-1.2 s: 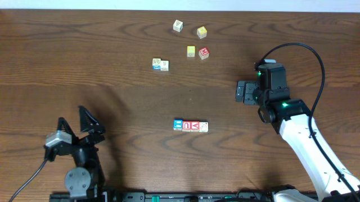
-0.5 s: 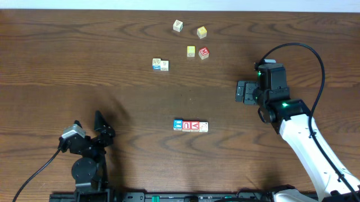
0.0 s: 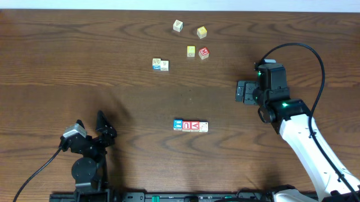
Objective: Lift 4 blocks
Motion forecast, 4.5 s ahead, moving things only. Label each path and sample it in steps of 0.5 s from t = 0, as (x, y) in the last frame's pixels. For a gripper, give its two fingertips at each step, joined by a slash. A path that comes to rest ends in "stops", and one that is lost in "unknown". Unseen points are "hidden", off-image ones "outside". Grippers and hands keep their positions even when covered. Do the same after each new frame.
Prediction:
robot's right gripper: (240, 85)/(268, 86) (240, 85)/(268, 86) (277, 74)/(313, 78) (275, 100)/(311, 101) (270, 108)/(304, 108) (260, 114)/(292, 112) stops

